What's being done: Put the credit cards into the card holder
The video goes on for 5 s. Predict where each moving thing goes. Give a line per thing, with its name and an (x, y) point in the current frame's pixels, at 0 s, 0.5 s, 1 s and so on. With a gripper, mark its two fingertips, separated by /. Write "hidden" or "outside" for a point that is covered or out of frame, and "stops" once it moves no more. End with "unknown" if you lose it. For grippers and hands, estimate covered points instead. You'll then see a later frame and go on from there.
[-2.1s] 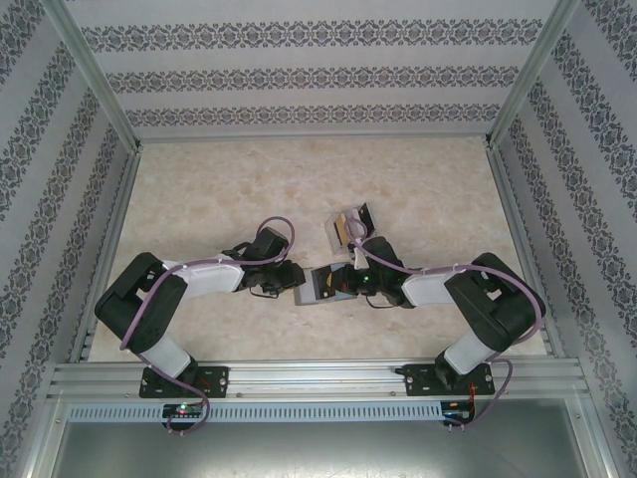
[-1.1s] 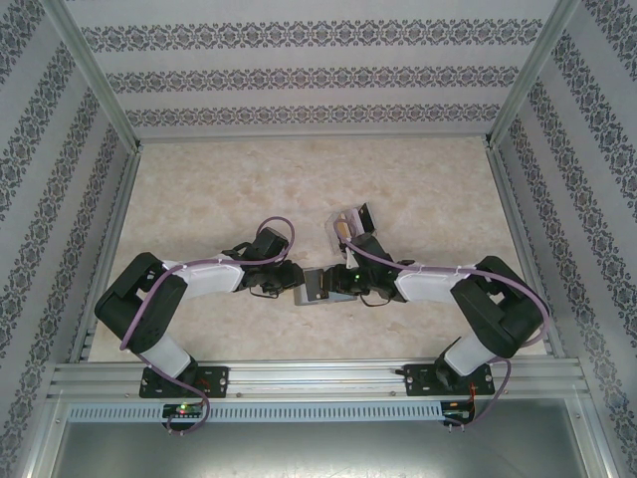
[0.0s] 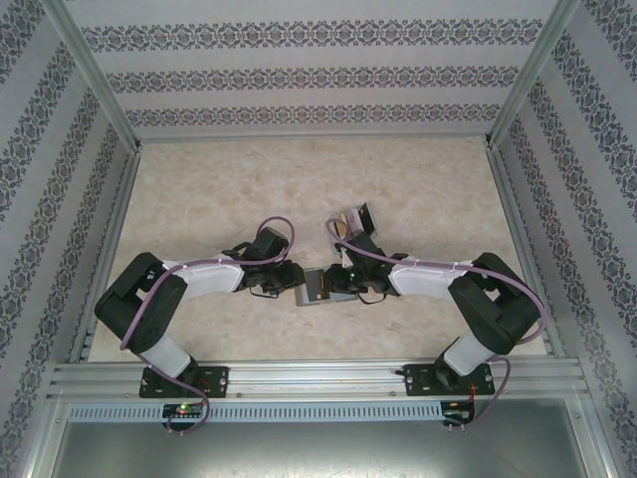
robot's left gripper: (295, 285)/(303, 282) (295, 285)/(303, 281) (295, 285)/(304, 281) (295, 284)/(303, 281) (294, 284)/(303, 281) (294, 265)/(307, 261) (297, 259)/(311, 254) stops
robot's right gripper: (325, 284)/(330, 285) (318, 286)/(321, 286) (323, 279)/(328, 279) (339, 282)/(343, 283) (344, 273)/(354, 273) (358, 216)/(369, 215) (350, 220)/(363, 216) (354, 223)/(366, 218) (358, 220)/(368, 215) (362, 217)/(367, 215) (364, 214)/(365, 213)

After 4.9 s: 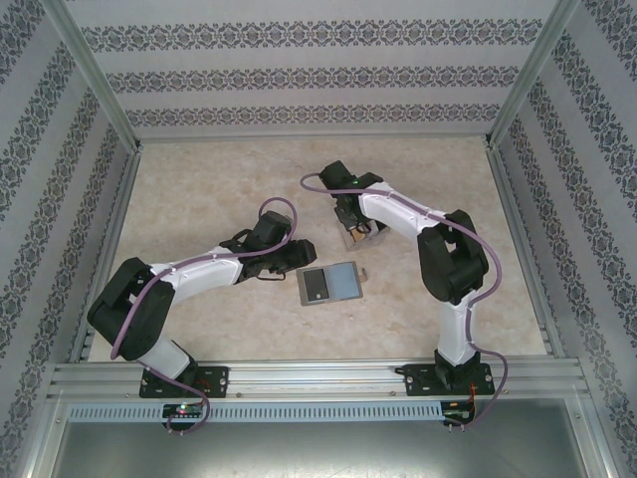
pale pink credit card: (363, 224) (365, 226) (362, 229) (346, 233) (344, 232) (337, 238) (324, 252) (321, 273) (328, 276) (335, 280) (341, 281)
robot's left gripper: (298, 261)/(313, 256) (300, 258)/(315, 253) (315, 246)/(329, 237) (331, 240)/(339, 231) (334, 235)/(336, 232) (329, 236)/(329, 236) (315, 250)/(315, 249) (314, 273)/(315, 273) (317, 282)/(317, 282) (322, 284)/(322, 284) (333, 281)/(334, 280)
robot's right gripper: (363, 215)/(365, 214) (365, 209)/(365, 209) (366, 224)/(367, 224) (354, 230)/(354, 230) (352, 228)/(352, 228) (352, 233)/(356, 237) (350, 251)/(354, 254) (351, 270)/(355, 271) (355, 278)/(358, 279) stops

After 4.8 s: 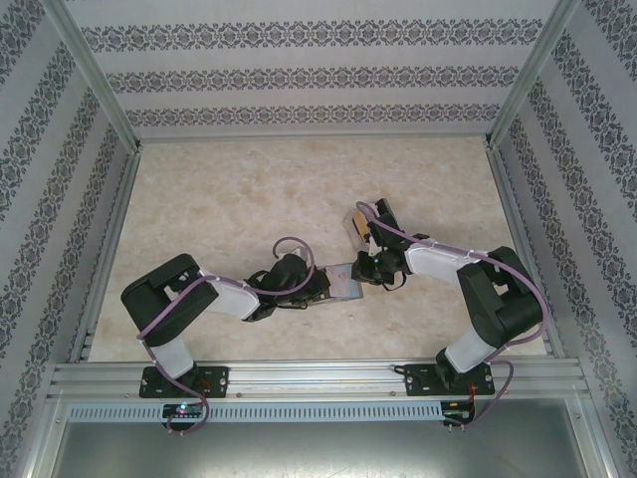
robot's left gripper: (329, 282)/(329, 282) (334, 281)/(338, 279) (338, 280)/(346, 277) (324, 285)/(336, 281) (321, 277)/(333, 274) (302, 258)/(323, 251) (303, 252)/(327, 243) stops
robot's right gripper: (354, 278)/(358, 279) (354, 278)/(358, 279) (359, 276)/(362, 277) (361, 277)/(364, 279) (363, 267)/(369, 270) (367, 227)/(376, 227) (361, 221)/(373, 219) (359, 225)/(371, 222) (363, 224)/(373, 220) (367, 221)/(373, 218) (369, 220)/(373, 218)

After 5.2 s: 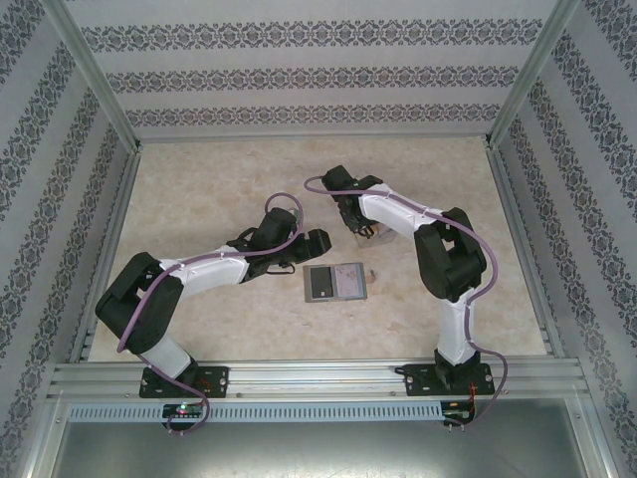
gold credit card with black stripe: (364, 223) (361, 219) (365, 222) (361, 231) (349, 234) (344, 230) (342, 229) (342, 230) (349, 233) (357, 240) (368, 267)
clear plastic card stand: (375, 222) (382, 220) (387, 219) stops
robot's left gripper: (304, 252)/(327, 243) (306, 251)/(329, 243) (306, 251)/(329, 242) (304, 246)/(325, 234) (323, 241)/(334, 230) (332, 232)/(335, 229) (331, 235)/(336, 229) (334, 229)/(334, 228) (336, 224)/(336, 224) (314, 245)/(328, 234) (296, 271)/(314, 263)
robot's right gripper: (369, 219)/(373, 217) (371, 217)/(372, 216) (373, 216)/(374, 216) (372, 234)/(373, 234) (354, 229)/(354, 229) (352, 229)/(352, 229) (349, 228)/(349, 228) (348, 230)/(350, 234) (349, 225)/(350, 228) (363, 243)/(363, 243) (370, 265)/(370, 265)

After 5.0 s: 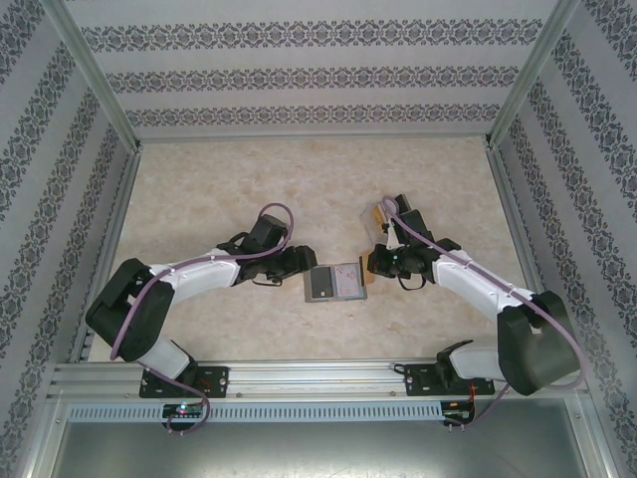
grey card holder with clear sleeves: (335, 282) (334, 282) (334, 281) (334, 281) (337, 280) (339, 280) (339, 281) (339, 281) (341, 281) (357, 279) (382, 279)
gold credit card with black stripe: (369, 269) (367, 272) (364, 271) (363, 271) (362, 271) (361, 271) (361, 268) (347, 273) (339, 279) (356, 279) hidden
robot's left gripper: (296, 271)/(314, 264) (299, 281)/(316, 276) (301, 282)/(314, 278) (303, 282)/(314, 278) (306, 280)/(315, 277) (308, 277)/(318, 274) (315, 270)/(326, 268) (307, 278)/(320, 275) (299, 278)/(309, 275) stops
robot's right gripper: (370, 266)/(370, 266) (365, 271)/(365, 271) (364, 271)/(364, 271) (360, 267)/(361, 267) (356, 266)/(357, 266) (362, 268)/(363, 268) (363, 266)/(364, 266) (347, 272)/(347, 272) (334, 276)/(334, 276) (359, 274)/(359, 274) (389, 273)/(389, 273)

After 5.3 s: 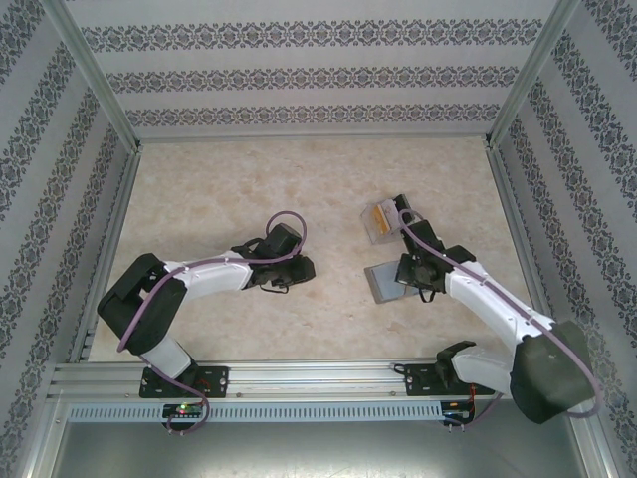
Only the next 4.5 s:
grey card holder with clear sleeves: (396, 279) (396, 279) (382, 283) (340, 287) (340, 287) (340, 287) (341, 286) (341, 283) stops
gold credit card with black stripe: hidden hidden hidden (350, 284) (333, 275) (327, 285) (325, 286) (323, 287) hidden (335, 269)
robot's right gripper: (412, 275)/(412, 275) (419, 273)/(419, 273) (388, 273)/(388, 273) (352, 280)/(352, 280) (336, 272)/(336, 272) (328, 280)/(328, 280) (325, 281)/(325, 281) (335, 278)/(335, 278) (360, 269)/(360, 269) (372, 252)/(372, 252)

